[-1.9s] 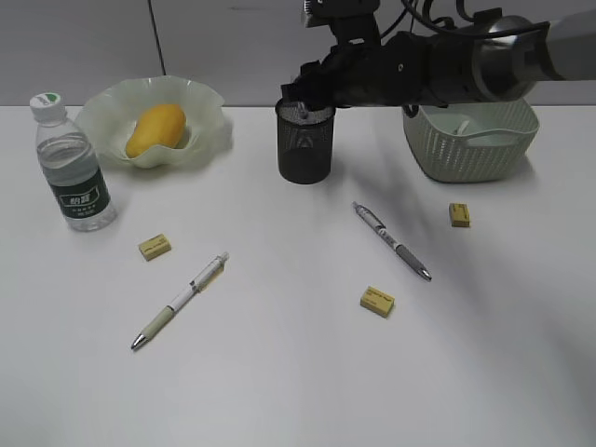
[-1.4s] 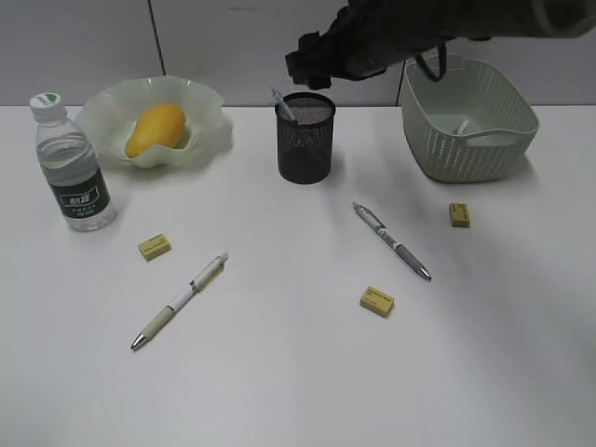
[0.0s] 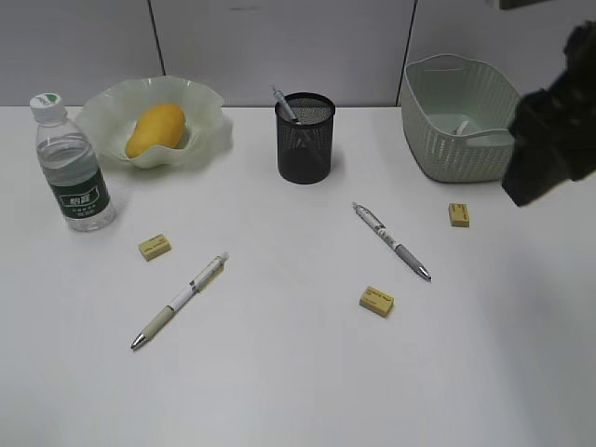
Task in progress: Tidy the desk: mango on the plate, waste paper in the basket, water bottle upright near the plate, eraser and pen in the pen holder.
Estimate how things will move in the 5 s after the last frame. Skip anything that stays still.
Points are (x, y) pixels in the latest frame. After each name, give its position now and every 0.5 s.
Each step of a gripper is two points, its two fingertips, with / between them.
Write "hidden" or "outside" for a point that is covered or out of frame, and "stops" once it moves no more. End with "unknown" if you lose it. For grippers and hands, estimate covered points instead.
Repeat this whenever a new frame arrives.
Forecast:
white pen with beige grip: (180, 301) (180, 301) (180, 301) (180, 301) (180, 301) (180, 301) (180, 301) (175, 298) (173, 286) (241, 99) (283, 9)
robot's left gripper: outside outside outside outside (137, 196)/(167, 205) (163, 285)/(187, 301) (174, 282)/(198, 297) (175, 289)/(184, 294) (176, 285)/(184, 290) (241, 93)/(249, 96) outside
robot's right gripper: (519, 191)/(568, 171) outside outside outside stops

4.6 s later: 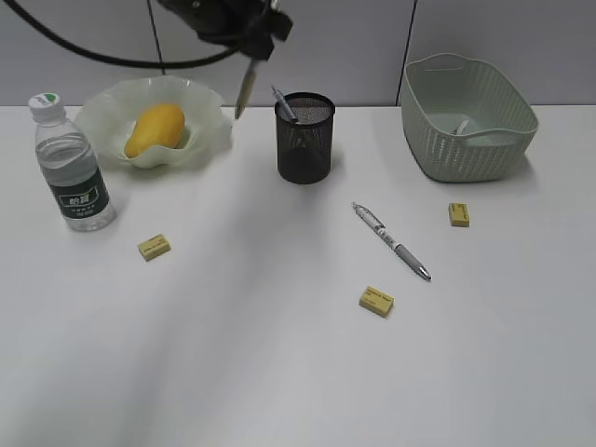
white pen with beige grip: (257, 55) (288, 3) (296, 65) (306, 90) (320, 118) stops
robot's left gripper: (258, 47)/(267, 49) outside (294, 53)/(302, 53) (304, 73)/(315, 73) (293, 36)/(326, 36) (248, 83)/(280, 94) (200, 74)/(228, 84) (72, 126)/(102, 142) outside outside outside
robot's right gripper: outside outside outside outside outside outside outside outside outside outside (567, 299)/outside

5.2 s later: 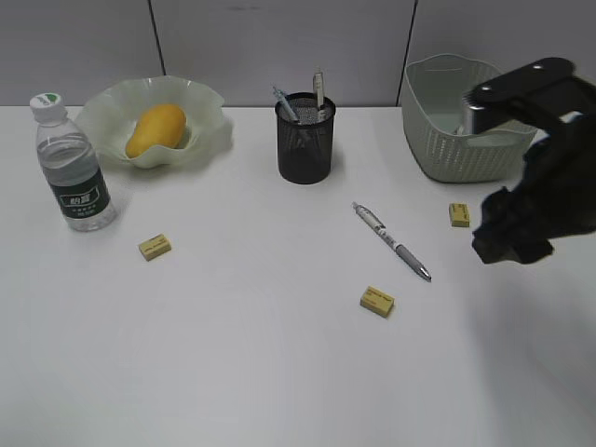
silver pen with grey grip: (392, 241) (392, 241) (392, 241) (390, 231) (374, 158) (323, 37) (300, 30) (298, 65) (300, 95) (307, 116) (309, 118)
robot's right gripper: (488, 250)/(530, 227) (397, 212)/(428, 194) (373, 236)/(399, 222) (382, 242)/(389, 238) (367, 157)/(374, 154) outside (292, 21)/(300, 19) (288, 72)/(296, 71) (281, 86)/(303, 82) (292, 103)/(322, 94) (330, 122)/(363, 113)

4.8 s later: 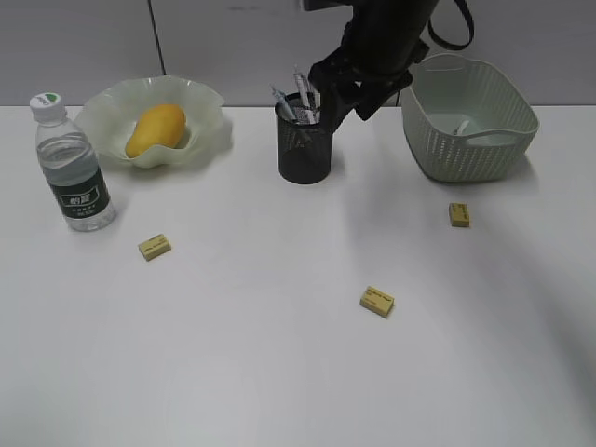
robot's left gripper: outside outside outside outside outside outside outside outside/(8, 207) (91, 153)/(132, 180) (112, 190)/(139, 217) (124, 229)/(146, 253)
robot's right gripper: (326, 124)/(357, 114) (354, 166)/(388, 155) (418, 201)/(456, 186) (490, 263)/(531, 242) outside outside outside outside stops

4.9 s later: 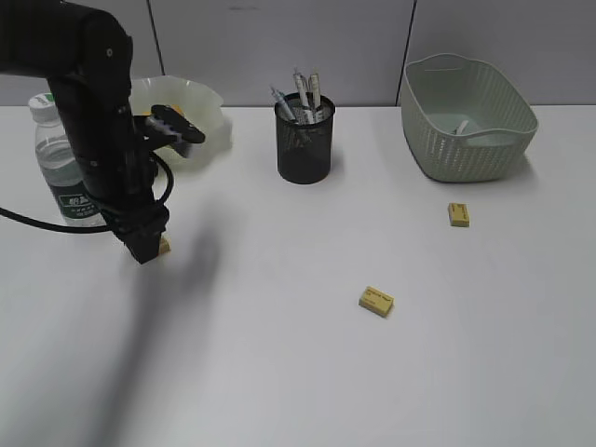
yellow eraser: (155, 247) (155, 247) (155, 247) (153, 247) (160, 236) (207, 173) (274, 100) (308, 102) hidden (296, 156) (296, 156)
robot's left gripper: (123, 229)/(145, 255) (140, 228)/(161, 250) (148, 240)/(159, 251) (150, 246)/(160, 255) (151, 246)/(160, 254) (199, 172)/(210, 176) (291, 48)/(304, 49) (306, 87)/(319, 89) (298, 93)/(322, 98) (291, 58)/(321, 67) (228, 107)/(254, 122)

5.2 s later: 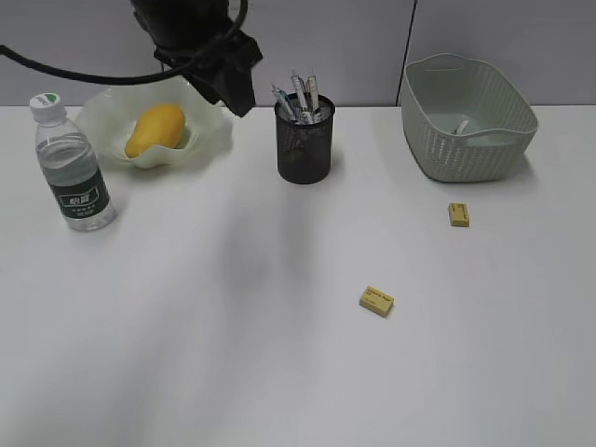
robot's left gripper: (220, 96)/(244, 107) (161, 124)/(187, 136) (10, 258)/(38, 279) outside outside outside stops
robot's right gripper: outside outside outside outside outside outside outside (512, 232)/(559, 218) (462, 186)/(505, 183) (453, 201)/(492, 200) (447, 206)/(484, 205)

